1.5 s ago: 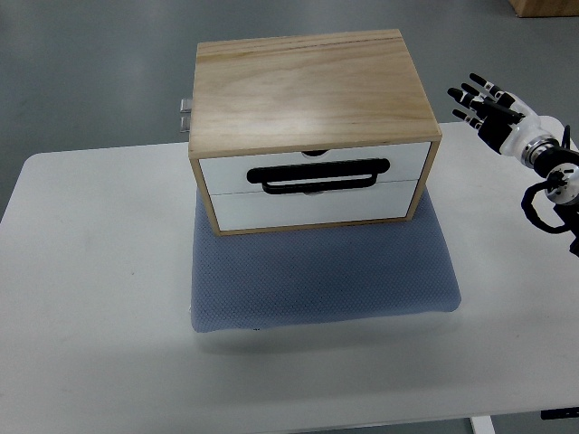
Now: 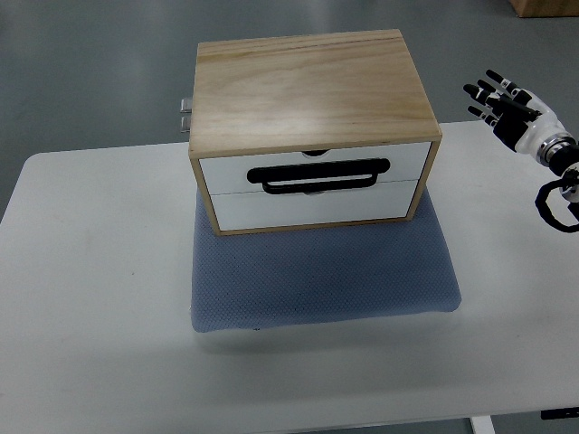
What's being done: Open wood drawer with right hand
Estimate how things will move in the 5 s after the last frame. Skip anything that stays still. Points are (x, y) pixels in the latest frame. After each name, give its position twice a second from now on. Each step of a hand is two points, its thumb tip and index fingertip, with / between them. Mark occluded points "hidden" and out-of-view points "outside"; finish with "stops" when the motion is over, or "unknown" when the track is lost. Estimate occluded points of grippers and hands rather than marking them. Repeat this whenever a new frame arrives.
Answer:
black and white robot hand: (465, 88)/(488, 72) (477, 64)/(509, 47) (489, 40)/(530, 22) (487, 32)/(522, 11) (464, 50)/(470, 22) (437, 75)/(419, 39) (403, 123)/(379, 80) (387, 153)/(363, 107) (367, 178)/(343, 131) (348, 208)/(323, 163) (344, 219)/(327, 175)

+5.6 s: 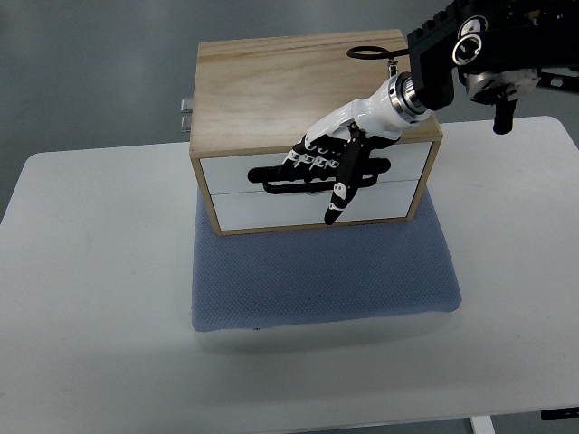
white-front wooden drawer with black handle: (316, 168) (316, 168) (316, 168) (318, 176) (320, 183) (322, 191) stops
black and white robot hand: (327, 222)/(321, 180) (328, 224)/(324, 184) (332, 226)/(328, 185) (342, 240)/(334, 199) (353, 253)/(339, 213) (363, 267)/(345, 227) (367, 266)/(348, 225) (373, 262)/(351, 219) (373, 245)/(351, 202) outside outside

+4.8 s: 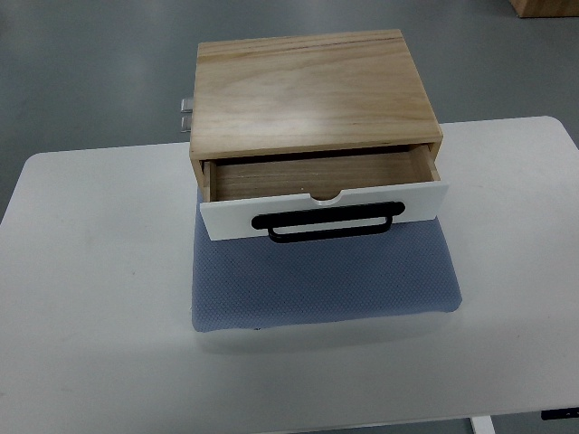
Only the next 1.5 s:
robot's right hand: outside outside outside (456, 33)

